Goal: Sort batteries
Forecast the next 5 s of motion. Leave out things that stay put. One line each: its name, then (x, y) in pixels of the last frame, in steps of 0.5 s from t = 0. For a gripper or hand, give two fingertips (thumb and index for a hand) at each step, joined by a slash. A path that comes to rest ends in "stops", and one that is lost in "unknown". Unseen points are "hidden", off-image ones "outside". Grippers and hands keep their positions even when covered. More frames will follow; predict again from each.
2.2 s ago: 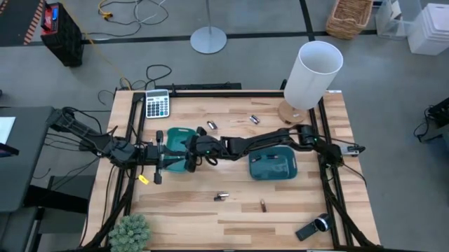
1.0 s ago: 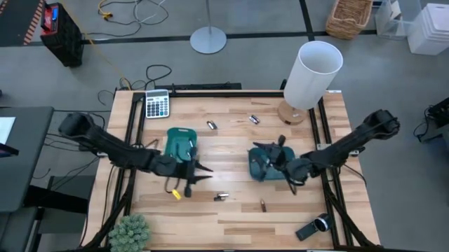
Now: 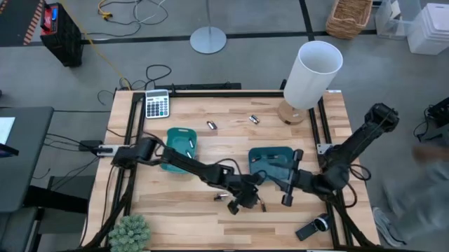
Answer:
black and copper battery: (263, 206) (263, 206) (263, 206) (263, 206) (263, 206) (263, 206) (262, 206) (263, 206) (265, 205) (269, 199) (274, 189)
passer-by's left hand: (417, 150)/(412, 154) (368, 84)/(369, 91) outside outside outside outside outside outside outside outside outside
robot's left gripper: (260, 200)/(257, 204) (265, 206)/(261, 210) (268, 203)/(261, 209) (267, 204)/(259, 210) (266, 204)/(259, 210) (263, 204)/(258, 208) (262, 203)/(259, 206) (262, 203)/(260, 204) (264, 203)/(263, 204) (267, 198)/(266, 200) (272, 187)/(271, 188)

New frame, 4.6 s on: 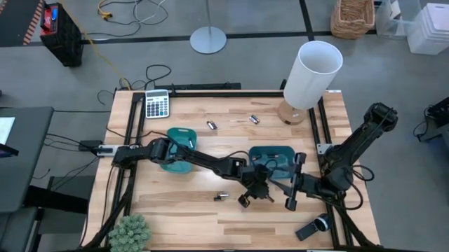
black and copper battery: (269, 198) (275, 186) (267, 178) (260, 169) (257, 166) stops
robot's left gripper: (268, 196)/(267, 198) (272, 183)/(271, 184) (270, 162)/(269, 165) (260, 155)/(258, 162) (239, 142)/(239, 145) (207, 127)/(208, 129) (204, 121)/(205, 124) (204, 112)/(205, 115) (198, 115)/(199, 118) (190, 119)/(191, 122) (190, 122)/(191, 125)
robot's right gripper: (269, 179)/(271, 168) (270, 180)/(272, 168) (269, 180)/(272, 169) (270, 181)/(272, 169) (270, 184)/(273, 172) (256, 160)/(260, 150) (237, 135)/(242, 127) (221, 115)/(225, 109) (212, 121)/(216, 114) (211, 122)/(215, 116) (212, 124)/(216, 118)

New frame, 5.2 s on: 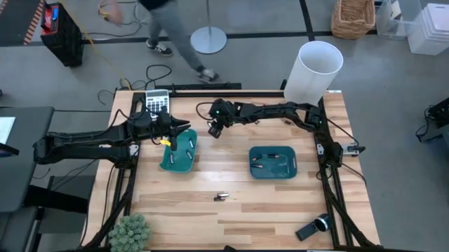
passer-by's right hand: (122, 17)/(117, 22) (279, 34)/(278, 41) (353, 69)/(349, 78) outside outside outside outside outside outside outside outside
robot's left gripper: (190, 122)/(191, 125) (190, 122)/(191, 125) (193, 123)/(194, 126) (195, 130)/(196, 133) (199, 152)/(199, 155) (208, 189)/(207, 192) (208, 207)/(207, 211) (210, 203)/(209, 211) (211, 205)/(210, 213) (212, 217)/(210, 223) (219, 217)/(218, 223)
robot's right gripper: (212, 123)/(216, 117) (213, 126)/(217, 120) (221, 134)/(222, 127) (218, 156)/(218, 147) (226, 177)/(225, 168) (229, 194)/(227, 184) (226, 202)/(224, 192) (227, 200)/(225, 190) (227, 199)/(226, 189) (226, 196)/(225, 187) (226, 195)/(225, 186)

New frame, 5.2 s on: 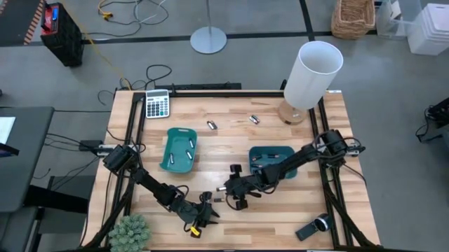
silver battery: (222, 189) (218, 189) (214, 188) (215, 183) (212, 171) (202, 154) (189, 146) (186, 144) stops
robot's right gripper: (225, 194)/(224, 185) (225, 190)/(224, 185) (221, 191)/(221, 187) (222, 189)/(221, 185) (219, 175)/(218, 171) (207, 153)/(207, 150) (190, 147)/(190, 143) (185, 149)/(186, 141) (189, 143)/(190, 131) (237, 144)/(238, 133) (256, 140)/(258, 130)

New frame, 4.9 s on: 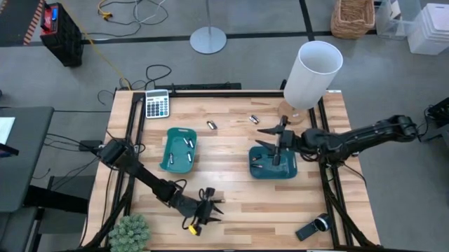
black and copper battery: (220, 201) (220, 201) (220, 201) (220, 201) (220, 201) (225, 197) (244, 177) (259, 161) (262, 159) stops
robot's left gripper: (223, 215)/(221, 221) (223, 195)/(223, 202) (220, 195)/(218, 206) (219, 196)/(218, 205) (218, 199)/(218, 201) (224, 199)/(223, 201) (243, 174)/(243, 177) (258, 161)/(258, 163) (259, 153)/(258, 163) (236, 126)/(238, 133) (214, 116)/(217, 122)

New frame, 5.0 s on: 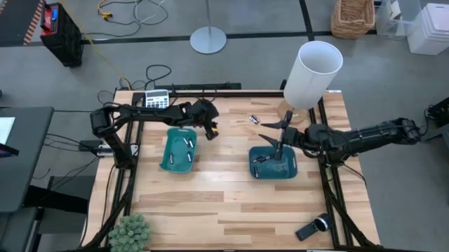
black and copper battery: hidden hidden hidden hidden hidden hidden hidden hidden hidden (253, 144) (256, 155)
robot's left gripper: (214, 116)/(217, 122) (210, 115)/(214, 123) (213, 118)/(217, 126) (212, 120)/(216, 129) (213, 122)/(215, 131) (216, 122)/(217, 132) (217, 125)/(218, 134) (217, 129)/(217, 131) (223, 127)/(223, 129) (251, 139)/(250, 141) (263, 150)/(263, 152)

